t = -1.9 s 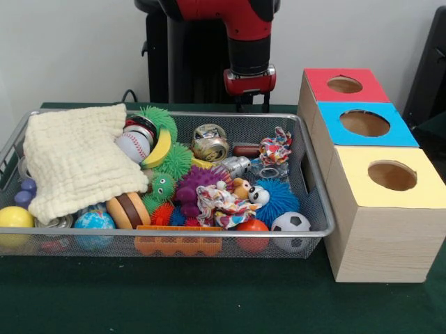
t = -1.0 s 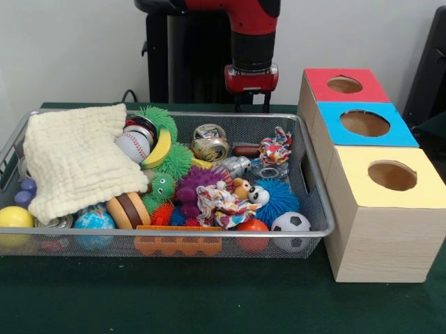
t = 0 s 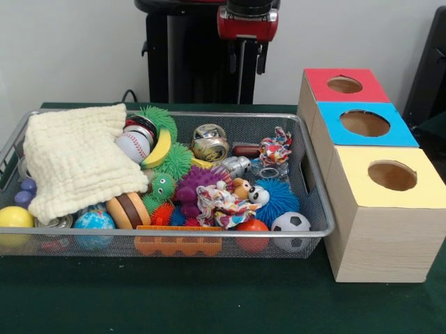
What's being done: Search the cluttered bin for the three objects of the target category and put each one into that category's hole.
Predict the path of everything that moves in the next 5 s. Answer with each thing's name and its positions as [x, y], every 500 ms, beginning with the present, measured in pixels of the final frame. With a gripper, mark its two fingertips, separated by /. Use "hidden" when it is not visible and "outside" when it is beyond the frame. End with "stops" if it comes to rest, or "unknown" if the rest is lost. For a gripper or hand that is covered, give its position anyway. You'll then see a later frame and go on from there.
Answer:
multicolored crumpled cloth: [276, 148] [276, 148] [276, 148] [276, 148] [275, 152] [274, 156] [272, 154] [268, 157] [253, 152] [218, 143] [198, 136]
crushed gold can: [210, 143] [210, 143] [210, 143] [210, 143] [210, 143] [210, 143] [210, 143] [210, 143] [208, 143] [185, 133] [169, 129]
brown toy sausage: [259, 151] [259, 151] [259, 151] [259, 151] [259, 152] [257, 152] [252, 151] [251, 151] [248, 151] [229, 151] [218, 151]
green spiky rubber toy: [156, 124] [156, 124] [156, 124] [156, 124] [156, 124] [156, 124] [156, 124] [156, 124] [156, 124] [146, 119] [139, 116]
gripper: [255, 70]/[234, 69] [276, 72]/[255, 72] [288, 90]/[267, 90] [286, 115]/[265, 115] [278, 141]/[257, 141] [272, 158]/[252, 158] [269, 158]/[256, 158] [261, 158]/[261, 158] [246, 158]/[246, 158] [207, 143]/[207, 143] [190, 137]/[190, 137]

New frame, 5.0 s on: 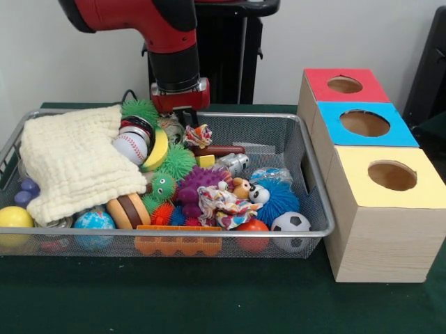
multicolored crumpled cloth: [198, 136] [203, 141] [211, 141] [224, 142] [234, 142] stops
crushed gold can: [169, 129] [168, 129] [172, 129] [180, 130] stops
gripper: [190, 137]/[190, 137] [202, 136]/[187, 139] [213, 136]/[193, 140] [226, 136]/[206, 140] [245, 126]/[224, 130] [215, 87]/[192, 89] [223, 62]/[199, 62] [284, 85]/[262, 88] [303, 98]/[282, 100] [295, 110]/[275, 111] [294, 117]/[274, 117]

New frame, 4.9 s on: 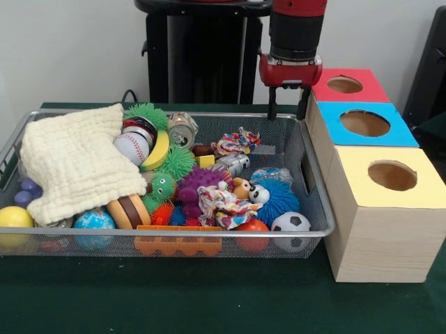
gripper: [295, 117]/[275, 118] [289, 114]/[269, 114] [282, 119]/[262, 119] [278, 144]/[258, 144] [276, 158]/[256, 159] [276, 159]/[256, 159] [277, 140]/[256, 141] [280, 114]/[259, 114] [292, 117]/[270, 117] [298, 134]/[277, 134] [297, 142]/[275, 142]

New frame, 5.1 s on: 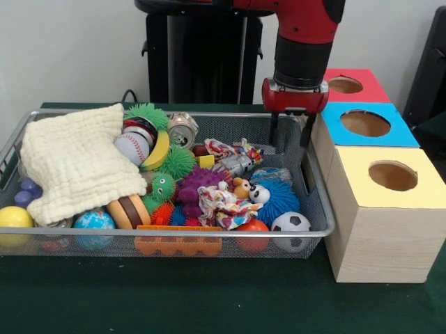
gripper: [297, 143]/[275, 143] [303, 165]/[279, 164] [296, 183]/[273, 182] [297, 187]/[274, 187] [297, 188]/[274, 187] [297, 190]/[274, 190] [297, 188]/[273, 189] stops

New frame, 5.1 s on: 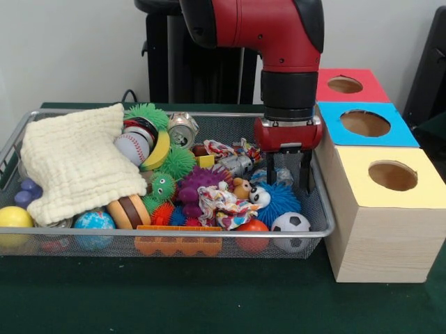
gripper: [297, 186]/[274, 188] [297, 186]/[275, 188] [297, 186]/[275, 188] [296, 181]/[274, 184] [293, 171]/[272, 174] [292, 166]/[271, 169] stops

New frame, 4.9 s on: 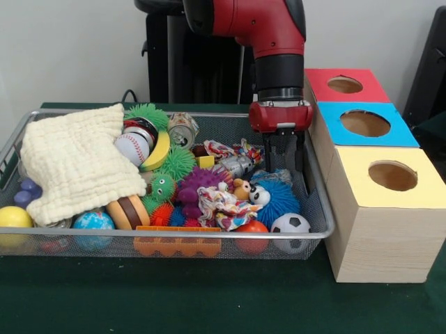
gripper: [294, 168]/[274, 169] [294, 169]/[274, 170] [294, 172]/[294, 172] [294, 172]/[294, 172] [294, 174]/[274, 176] [295, 179]/[274, 180] [295, 181]/[274, 183] stops

